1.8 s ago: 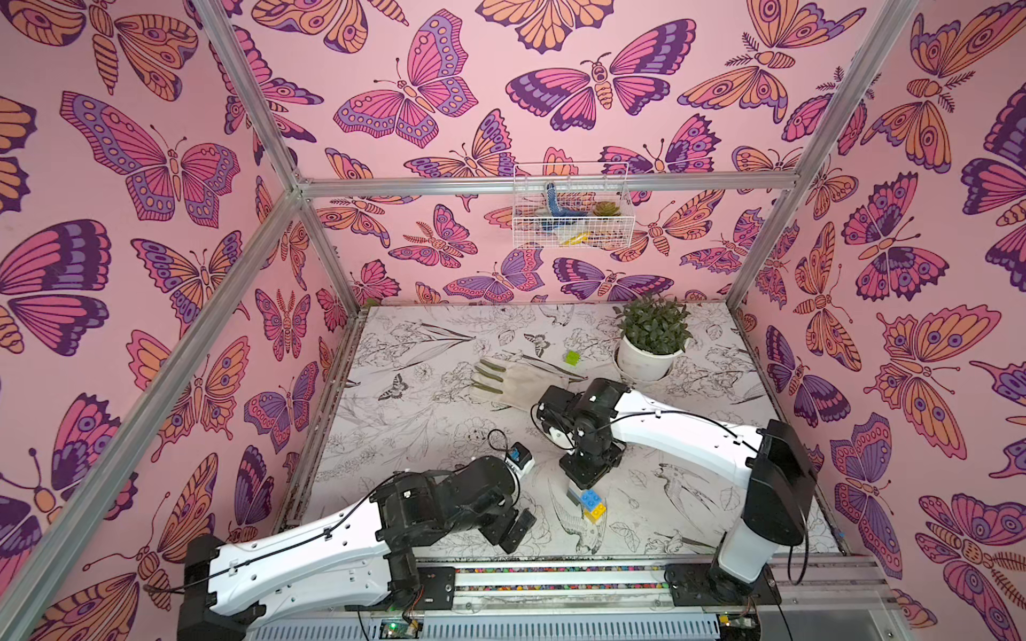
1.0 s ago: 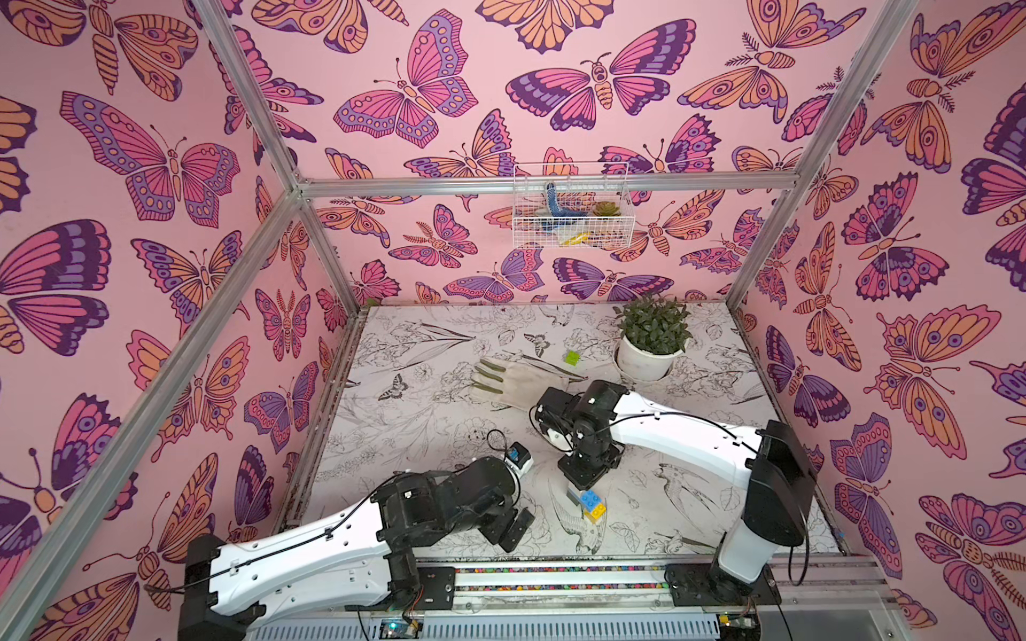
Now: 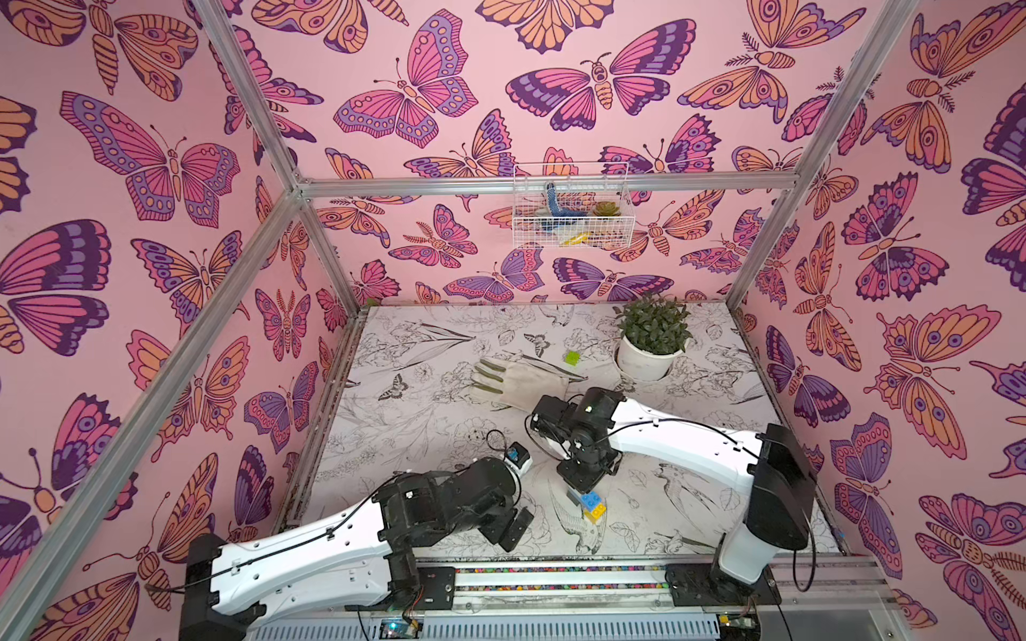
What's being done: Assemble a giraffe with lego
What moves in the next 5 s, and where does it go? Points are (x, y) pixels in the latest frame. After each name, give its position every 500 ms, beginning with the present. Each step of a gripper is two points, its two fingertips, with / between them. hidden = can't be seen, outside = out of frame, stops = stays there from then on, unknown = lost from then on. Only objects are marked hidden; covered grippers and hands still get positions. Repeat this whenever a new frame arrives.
robot's left gripper: (496, 485)/(531, 518) (496, 486)/(532, 519) (496, 486)/(531, 518) (495, 487)/(531, 519) (494, 489)/(529, 521) (495, 489)/(531, 521) (495, 489)/(530, 520) (495, 489)/(530, 520) (493, 489)/(530, 518) (451, 483)/(495, 482) (448, 485)/(489, 478)
robot's right gripper: (579, 488)/(589, 477) (577, 491)/(588, 480) (579, 489)/(590, 479) (579, 490)/(590, 479) (579, 491)/(589, 479) (581, 497)/(590, 485) (581, 503)/(599, 483) (565, 482)/(592, 457) (580, 468)/(610, 446) (597, 509)/(632, 493) (592, 518)/(625, 507)

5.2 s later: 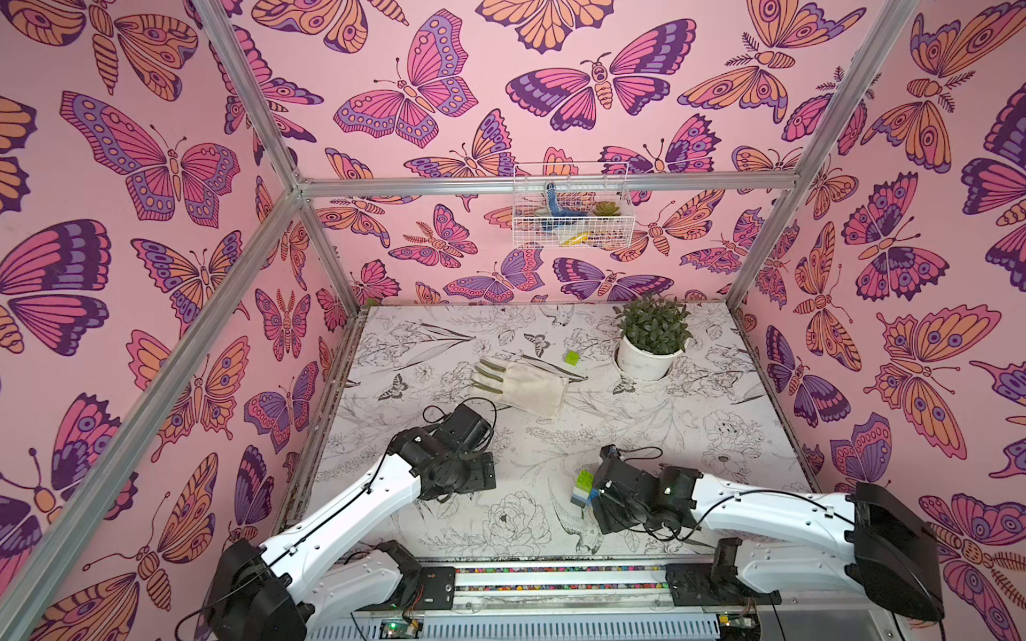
dark green lego brick: hidden hidden hidden hidden hidden (481, 468) (482, 465) (485, 463) (492, 463) (509, 457) (517, 452)
robot's left gripper: (448, 484)/(489, 477) (450, 486)/(490, 477) (452, 487)/(491, 471) (468, 487)/(500, 460) (467, 500)/(490, 463) (469, 493)/(480, 454) (469, 483)/(474, 455) (467, 477)/(472, 458) (475, 475)/(481, 457) (498, 465)/(502, 449) (503, 465)/(511, 434)
robot's right gripper: (595, 514)/(628, 503) (605, 503)/(638, 493) (616, 480)/(652, 469) (630, 459)/(664, 454) (619, 450)/(653, 443) (621, 464)/(655, 459) (618, 469)/(651, 466) (615, 482)/(647, 480) (611, 483)/(642, 482) (609, 486)/(639, 483) (612, 432)/(645, 421)

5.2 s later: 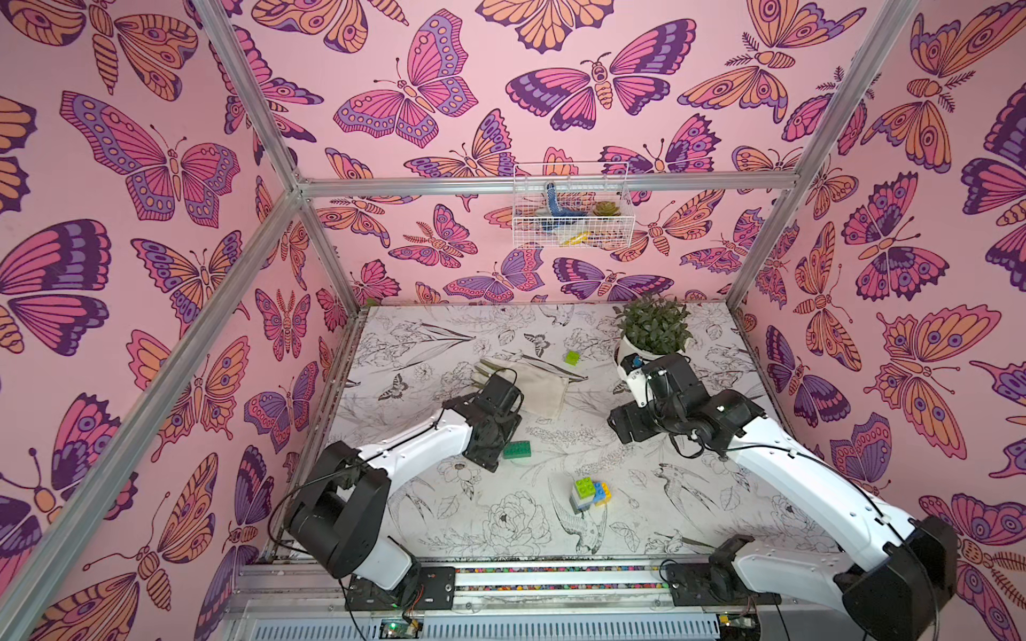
dark green lego brick: (516, 450) (516, 450) (516, 450) (516, 450) hidden hidden hidden hidden hidden hidden (575, 489)
robot's left gripper: (495, 458)/(512, 426) (475, 433)/(512, 459) (500, 429)/(519, 465) (511, 420)/(526, 455) (517, 432)/(529, 465) (520, 445)/(525, 457) (540, 428)/(546, 441) (573, 466)/(580, 483) (578, 472)/(585, 487) (583, 479)/(590, 494) (586, 481)/(594, 496)
robot's right gripper: (609, 420)/(643, 407) (611, 421)/(644, 406) (613, 422)/(646, 408) (620, 420)/(654, 409) (630, 419)/(665, 412) (634, 424)/(669, 419) (634, 440)/(668, 440) (625, 461)/(657, 466) (611, 469)/(641, 473) (604, 472)/(633, 475) (604, 476)/(634, 478)

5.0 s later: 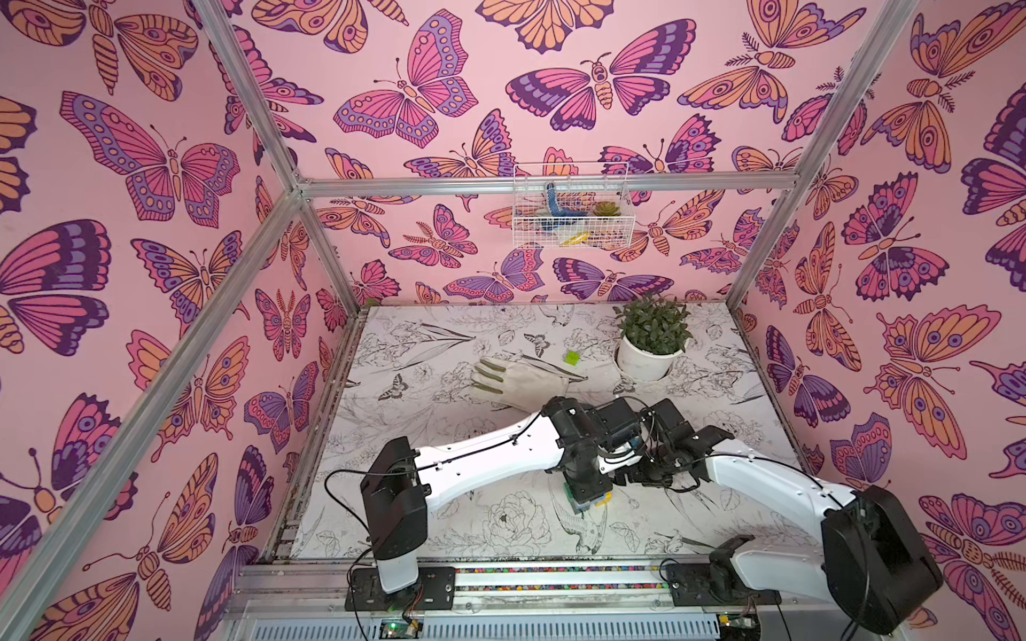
robot's left gripper: (586, 481)/(593, 496) (583, 477)/(590, 491) (582, 478)/(589, 492) (580, 479)/(587, 494) (580, 481)/(589, 495) (579, 481)/(588, 495) (577, 479)/(585, 494) (578, 479)/(586, 493) (570, 472)/(584, 496) (549, 454)/(574, 487) (525, 447)/(558, 473)
robot's right gripper: (604, 476)/(634, 478) (604, 477)/(634, 479) (604, 479)/(634, 481) (604, 479)/(634, 480) (605, 478)/(635, 480) (605, 477)/(635, 478) (606, 476)/(636, 478) (608, 471)/(638, 473) (611, 464)/(641, 466) (609, 450)/(636, 451) (583, 469)/(607, 462)

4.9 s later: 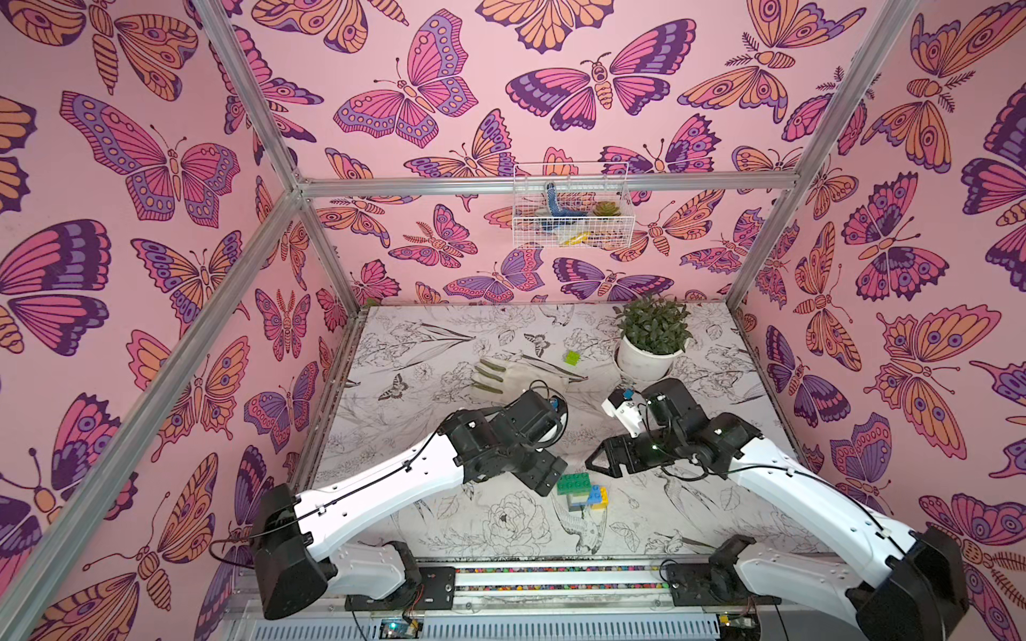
lime green lego brick: (572, 357) (572, 357) (572, 357) hidden hidden hidden hidden hidden (567, 388) (576, 440) (581, 459)
robot's left gripper: (526, 448)/(559, 475) (520, 443)/(555, 467) (519, 429)/(556, 451) (542, 366)/(576, 379) (563, 345)/(591, 355) (558, 351)/(584, 363) (566, 355)/(578, 360) (568, 362)/(578, 366) (556, 354)/(565, 365) (569, 441)/(573, 457) (575, 454)/(577, 471)
robot's right gripper: (586, 464)/(610, 458) (584, 478)/(610, 468) (585, 476)/(611, 465) (606, 430)/(638, 425) (627, 412)/(665, 416) (634, 408)/(674, 413) (644, 410)/(684, 417) (648, 415)/(688, 422) (637, 433)/(669, 420) (621, 440)/(647, 435) (613, 465)/(633, 470)

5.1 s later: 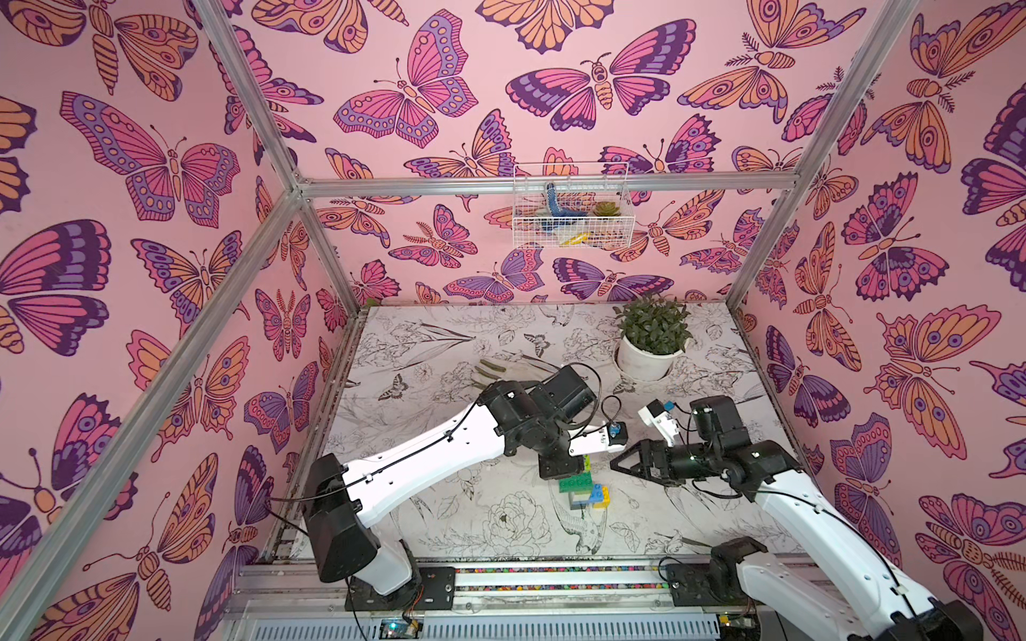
robot's left gripper: (579, 456)/(580, 473) (585, 470)/(587, 487) (586, 471)/(589, 488) (585, 468)/(587, 485) (581, 469)/(584, 485) (582, 469)/(585, 485) (586, 469)/(590, 485) (586, 469)/(590, 485) (586, 468)/(589, 485) (580, 449)/(590, 488) (558, 428)/(591, 469)

